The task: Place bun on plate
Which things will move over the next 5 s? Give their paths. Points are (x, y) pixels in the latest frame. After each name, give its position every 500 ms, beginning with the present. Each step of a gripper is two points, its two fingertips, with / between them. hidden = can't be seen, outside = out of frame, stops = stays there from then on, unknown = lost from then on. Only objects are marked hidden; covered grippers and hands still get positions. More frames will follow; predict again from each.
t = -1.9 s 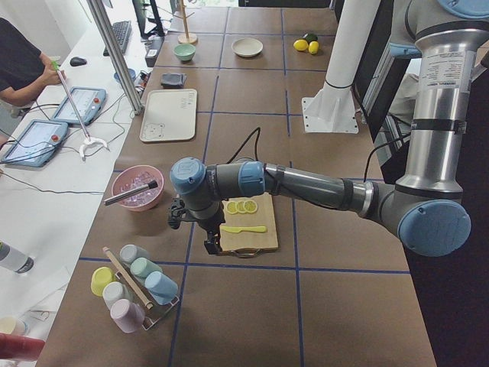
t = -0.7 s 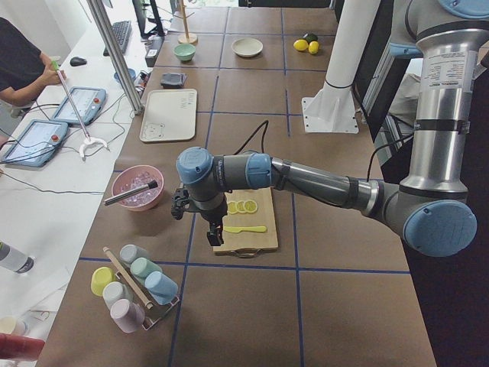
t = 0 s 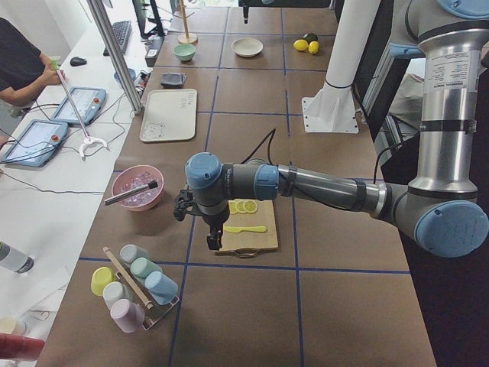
round cream plate: (247, 47) (247, 47) (247, 47) (246, 48) (244, 51) (242, 54) (241, 66) (241, 89) (241, 112) stops
robot's left gripper: (219, 246)/(224, 220) (219, 246)/(224, 220) (219, 246)/(224, 220) (219, 246)/(225, 220) (219, 246)/(225, 220) (219, 246)/(225, 220) (220, 246)/(226, 220) (220, 245)/(226, 219) (221, 245)/(227, 219) (222, 232)/(229, 208) (229, 203)/(233, 182)
robot's right gripper: (246, 22)/(247, 17) (245, 34)/(246, 29) (246, 41)/(248, 35) (248, 43)/(249, 39) (249, 42)/(249, 41) (245, 41)/(245, 40) (243, 60)/(243, 60) (244, 90)/(245, 89) (246, 101)/(247, 101) (240, 96)/(243, 93) (228, 56)/(235, 53)

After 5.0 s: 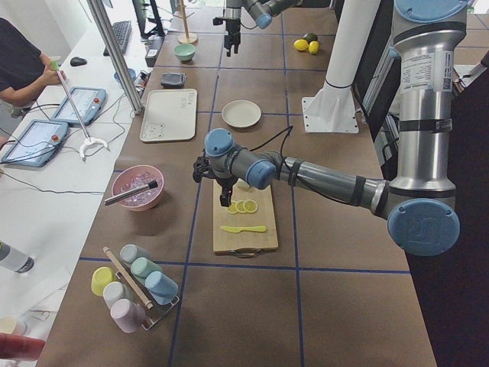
small white bun: (244, 183) (244, 183) (244, 183) (244, 183) (243, 181) (243, 171) (241, 146) (240, 122) (239, 105) (238, 110) (238, 112)
robot's left gripper: (228, 204)/(233, 183) (237, 191)/(241, 173) (240, 187)/(244, 170) (243, 190)/(247, 175) (244, 191)/(247, 179) (245, 182)/(246, 176) (246, 139)/(247, 133) (251, 107)/(251, 102) (239, 110)/(239, 106) (239, 115)/(239, 111) (240, 117)/(239, 112)
robot's right gripper: (228, 58)/(235, 55) (233, 28)/(237, 25) (239, 16)/(239, 11) stops

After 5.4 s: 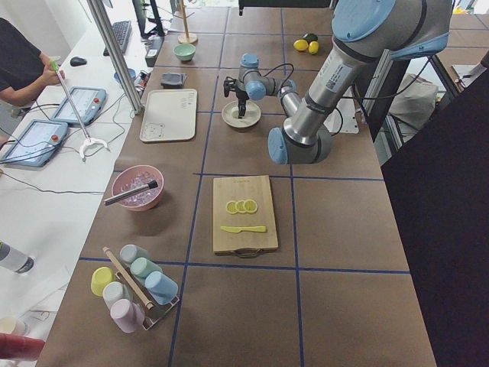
robot's left gripper: (240, 118)/(240, 110) (241, 116)/(241, 104) (240, 113)/(241, 100) (232, 130)/(237, 116) (216, 178)/(226, 160) (209, 234)/(219, 210) (222, 249)/(230, 223) (224, 248)/(232, 222) (231, 245)/(238, 219) (236, 242)/(243, 216) (244, 241)/(250, 216)
robot's right gripper: (240, 15)/(240, 10) (240, 15)/(240, 10) (240, 15)/(240, 10) (241, 10)/(241, 5) (243, 5)/outside (246, 3)/outside stops

